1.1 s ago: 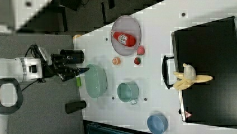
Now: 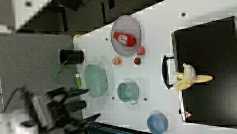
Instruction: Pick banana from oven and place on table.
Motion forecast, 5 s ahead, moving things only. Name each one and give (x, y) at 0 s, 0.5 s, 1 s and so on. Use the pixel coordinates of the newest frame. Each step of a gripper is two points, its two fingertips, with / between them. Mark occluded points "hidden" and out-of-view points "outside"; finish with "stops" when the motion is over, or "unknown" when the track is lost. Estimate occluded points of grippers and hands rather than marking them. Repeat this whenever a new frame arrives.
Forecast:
peeled plush banana: (189, 77) (189, 77) (189, 77) (189, 76) (189, 75) (186, 82) (167, 89) (101, 86) (94, 85) (120, 84) (144, 84)
black robot gripper: (89, 90)/(101, 114) (149, 102)/(158, 115) (186, 104)/(191, 110) (186, 91)/(190, 96) (187, 78)/(189, 81) (184, 84)/(186, 87) (166, 90)/(167, 93) (99, 88)/(100, 90) (91, 84)/(92, 89) (115, 80)/(119, 88) (135, 77)/(141, 88)

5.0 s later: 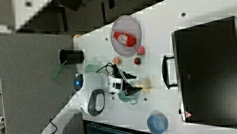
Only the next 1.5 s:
black robot gripper: (137, 77)/(143, 88) (110, 74)/(118, 87) (78, 76)/(89, 92) (41, 85)/(56, 104)

